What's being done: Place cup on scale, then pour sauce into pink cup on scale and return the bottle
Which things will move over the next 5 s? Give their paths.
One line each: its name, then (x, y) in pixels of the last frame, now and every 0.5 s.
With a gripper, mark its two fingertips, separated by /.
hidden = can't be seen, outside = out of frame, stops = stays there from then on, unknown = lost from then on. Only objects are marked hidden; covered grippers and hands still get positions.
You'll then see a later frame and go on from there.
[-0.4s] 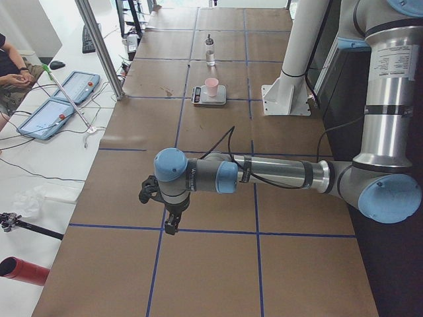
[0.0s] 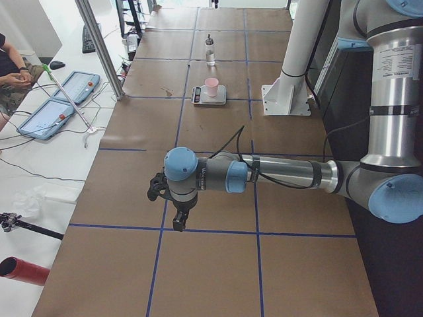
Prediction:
robot's left gripper: (183, 226)/(191, 203) (184, 222)/(192, 200) (182, 223)/(190, 200) (176, 223)/(184, 200) stops

